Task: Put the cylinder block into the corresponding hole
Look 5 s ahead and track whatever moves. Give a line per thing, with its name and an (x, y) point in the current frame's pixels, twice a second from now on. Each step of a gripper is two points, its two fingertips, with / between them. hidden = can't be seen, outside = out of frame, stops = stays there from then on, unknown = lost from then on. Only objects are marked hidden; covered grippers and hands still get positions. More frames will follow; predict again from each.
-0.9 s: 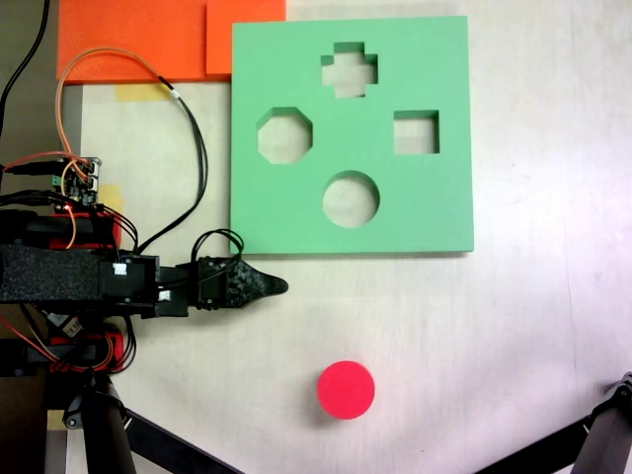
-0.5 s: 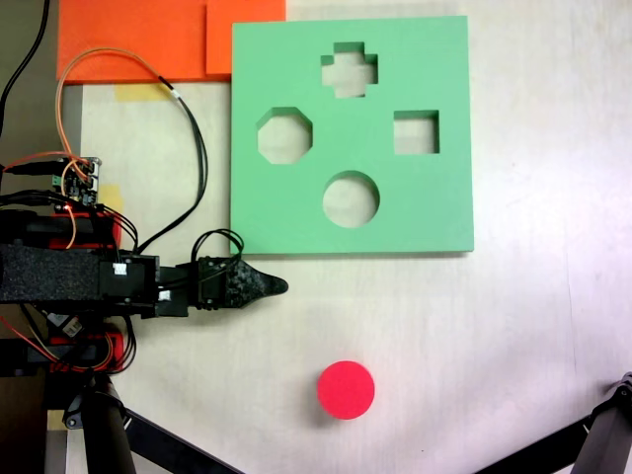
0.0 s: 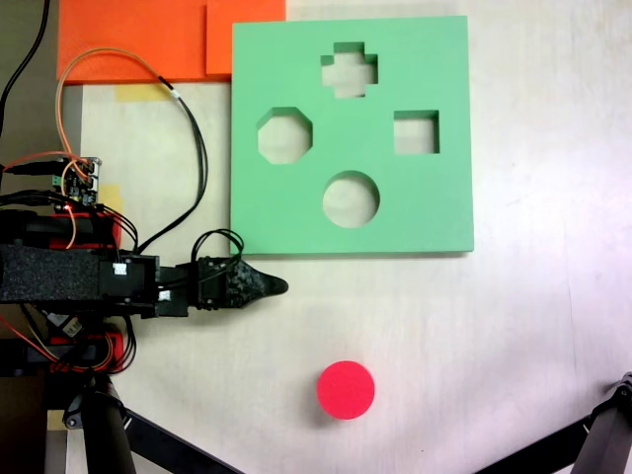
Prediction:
red cylinder block: (346, 390) (346, 390) (346, 390) (346, 390) (346, 390) (348, 389) (355, 384) (356, 325) (355, 253) (354, 181) (355, 183)
gripper: (291, 281)/(265, 284) (294, 317)/(292, 282) (297, 363)/(307, 307) (307, 418)/(333, 332) (337, 439)/(364, 355) (350, 440)/(375, 364) (367, 421)/(383, 370) (374, 396)/(387, 342) (376, 257)/(364, 204) (387, 204)/(363, 159) (390, 204)/(365, 162)

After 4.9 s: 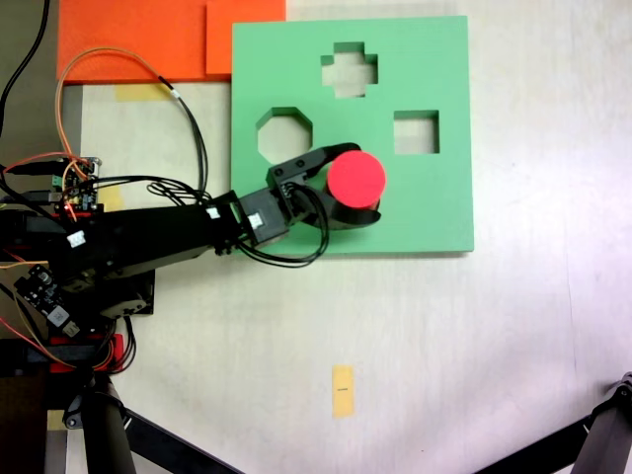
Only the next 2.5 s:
red cylinder block: (355, 182) (354, 188) (352, 196) stops
gripper: (389, 203)/(364, 160) (388, 209)/(362, 168) (360, 230)/(315, 174) (330, 262)/(296, 252) (289, 265)/(262, 268) (290, 270)/(262, 271)

